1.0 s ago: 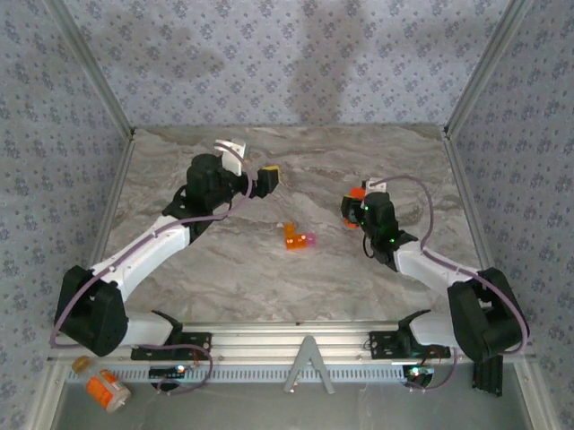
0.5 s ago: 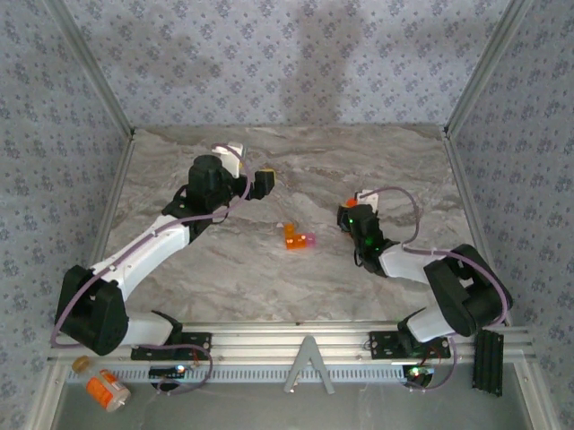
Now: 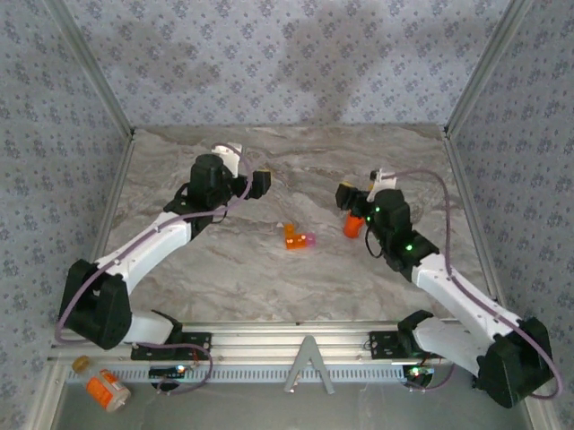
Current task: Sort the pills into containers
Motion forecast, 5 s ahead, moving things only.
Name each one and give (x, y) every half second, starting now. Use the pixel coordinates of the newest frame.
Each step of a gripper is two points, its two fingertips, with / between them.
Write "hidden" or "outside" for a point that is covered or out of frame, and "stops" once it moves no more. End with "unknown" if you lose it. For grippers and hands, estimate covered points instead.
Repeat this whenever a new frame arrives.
robot's left gripper: (237, 166)/(266, 172) (247, 177)/(269, 183) (268, 195)/(269, 195) (283, 210)/(283, 210) (285, 212)/(285, 212) (286, 216)/(286, 216) (289, 221)/(289, 221) (291, 234)/(291, 234) (292, 244)/(292, 244) stops
robot's right gripper: (343, 185)/(368, 187) (310, 219)/(326, 219) (310, 236)/(325, 236) (310, 236)/(325, 237) (309, 235)/(323, 236) (309, 236)/(322, 237) stops

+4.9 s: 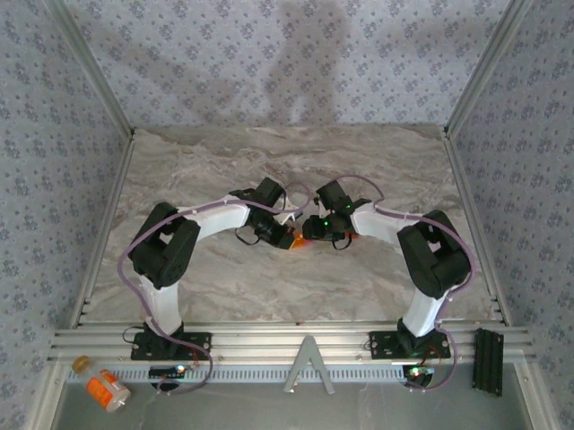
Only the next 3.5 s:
robot's left gripper: (291, 246)/(291, 246) (291, 246)/(291, 246) (290, 242)/(291, 243) (279, 200)/(288, 204) (216, 167)/(249, 175) (151, 190)/(186, 187) (163, 212)/(195, 211) (161, 205)/(192, 202)
robot's right gripper: (307, 235)/(319, 235) (306, 234)/(318, 235) (306, 232)/(317, 233) (306, 225)/(318, 227) (335, 147)/(365, 153) (394, 176)/(426, 187) (391, 207)/(422, 212) (384, 205)/(414, 207)

